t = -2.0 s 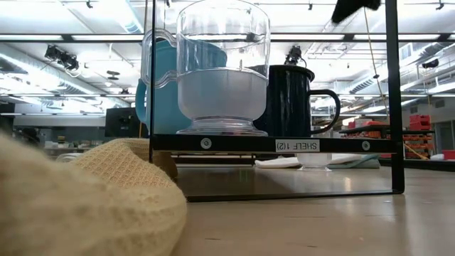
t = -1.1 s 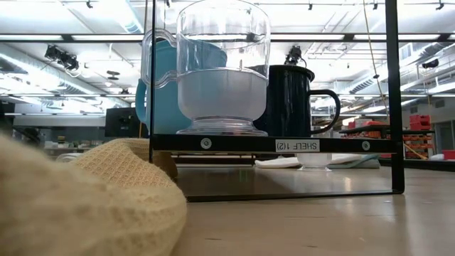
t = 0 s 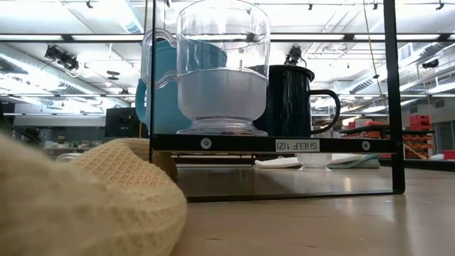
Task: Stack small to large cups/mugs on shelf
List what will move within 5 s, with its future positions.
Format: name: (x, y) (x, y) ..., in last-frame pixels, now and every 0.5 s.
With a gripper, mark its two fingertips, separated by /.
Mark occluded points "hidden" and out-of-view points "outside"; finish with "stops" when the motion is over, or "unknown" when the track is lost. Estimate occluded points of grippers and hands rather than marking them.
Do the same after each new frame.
clear mug with frosted band: (216, 70) (216, 70) (216, 71) (217, 73) (216, 74) (215, 76) (218, 79) (222, 81) stops
robot's right gripper: outside (222, 9)/(222, 9) (224, 21)/(224, 21) outside outside (226, 19)/(226, 19) (224, 26)/(224, 26) (240, 18)/(240, 18) outside outside/(311, 2) (346, 58)/(352, 65)

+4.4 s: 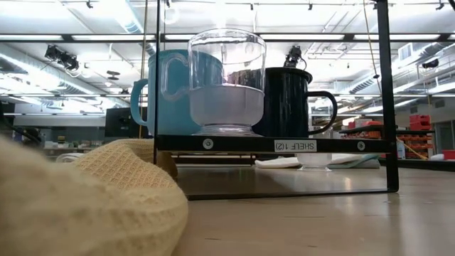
clear mug with frosted band: (314, 142) (314, 142) (314, 142) (314, 142) (314, 142) (315, 140) (316, 130) (325, 79) (331, 26) (334, 10) (338, 14)
robot's right gripper: outside (359, 52)/(365, 58) (321, 87)/(332, 95) (321, 124)/(332, 127) (317, 132)/(327, 134) (314, 139)/(323, 140) (319, 139)/(320, 139) (331, 88)/(332, 88) (345, 15)/(346, 16) (346, 21)/(347, 21) (354, 17)/(354, 17)

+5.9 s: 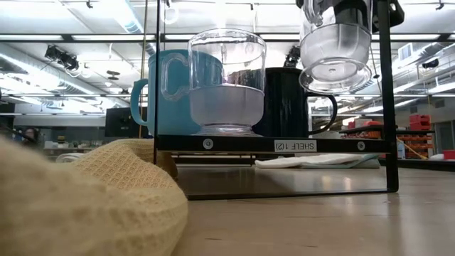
clear mug with frosted band: (336, 38) (334, 52) (319, 77) (320, 85) (321, 92) stops
robot's right gripper: (348, 44)/(349, 44) (345, 56)/(345, 56) (330, 77)/(331, 77) (325, 74)/(329, 78) (326, 70)/(332, 78) (342, 45)/(346, 52) outside outside outside outside (353, 5)/(353, 6)

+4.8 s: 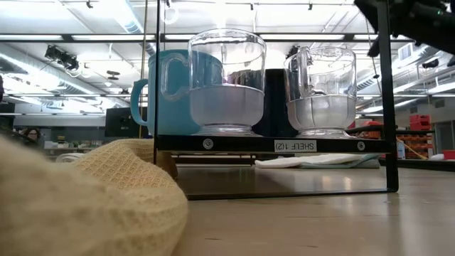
robot's right gripper: outside/(355, 0) (351, 13)/(351, 14) (343, 61)/(342, 61) (342, 59)/(342, 60) outside (353, 32)/(352, 32) (350, 57)/(350, 57) (360, 53)/(360, 53) (359, 54)/(358, 56) stops

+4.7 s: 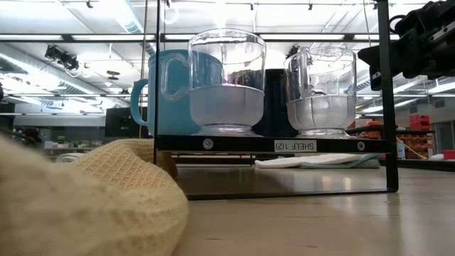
robot's left gripper: outside outside outside outside outside (118, 33)/(118, 33) (117, 62)/(117, 62) (116, 66)/(116, 66) (118, 66)/(116, 65) (118, 62)/(117, 61) (118, 62)/(117, 61)

